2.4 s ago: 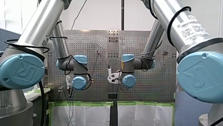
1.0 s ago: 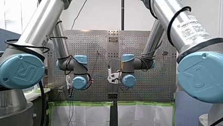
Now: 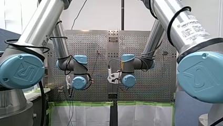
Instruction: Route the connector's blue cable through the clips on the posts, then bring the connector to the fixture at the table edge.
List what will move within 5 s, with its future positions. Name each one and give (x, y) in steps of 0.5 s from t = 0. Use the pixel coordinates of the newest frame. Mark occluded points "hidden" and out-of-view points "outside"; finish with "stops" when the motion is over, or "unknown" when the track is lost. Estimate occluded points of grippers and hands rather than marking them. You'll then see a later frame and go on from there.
thin blue cable with connector: (83, 87) (83, 87) (83, 87) (83, 87) (83, 89) (83, 90) (83, 90) (82, 86) (83, 81) (83, 76) (84, 74)
robot's left gripper: (88, 77) (88, 77) (88, 77) (88, 76) (88, 81) (88, 81) (88, 81) (85, 77) (85, 68) (88, 57) (88, 47)
robot's right gripper: (120, 74) (120, 74) (120, 74) (120, 74) (119, 84) (119, 84) (119, 84) (123, 80) (122, 69) (123, 53) (127, 43)

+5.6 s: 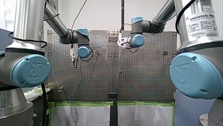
robot's right gripper: (128, 45) (127, 51) (127, 52) (128, 53) (130, 53) (130, 54) (130, 54) (131, 52) (132, 52) (132, 52) (135, 50)

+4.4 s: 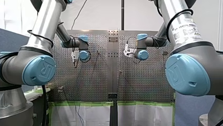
thin blue cable with connector: (85, 73) (86, 73) (86, 73) (86, 73) (86, 73) (86, 72) (88, 72) (90, 72) stops
robot's left gripper: (87, 54) (87, 55) (87, 55) (87, 55) (85, 56) (86, 56) (89, 55) (93, 51) (95, 51) stops

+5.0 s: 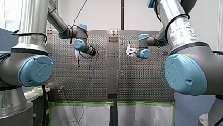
robot's left gripper: (94, 53) (96, 52) (102, 48) (106, 50) (105, 51) (101, 53) (103, 50) (104, 53) stops

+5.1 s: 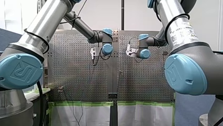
thin blue cable with connector: (93, 72) (93, 72) (93, 73) (93, 74) (93, 76) (94, 78) (94, 80) (95, 82) (96, 84) stops
robot's left gripper: (105, 53) (104, 53) (106, 55) (107, 60) (107, 62) (108, 67) (109, 70) (110, 73) (112, 73) (113, 71) (114, 72)
robot's right gripper: (132, 53) (132, 53) (134, 58) (134, 63) (134, 64) (134, 66) (134, 68) (135, 70) (136, 72) (137, 72) (139, 71)

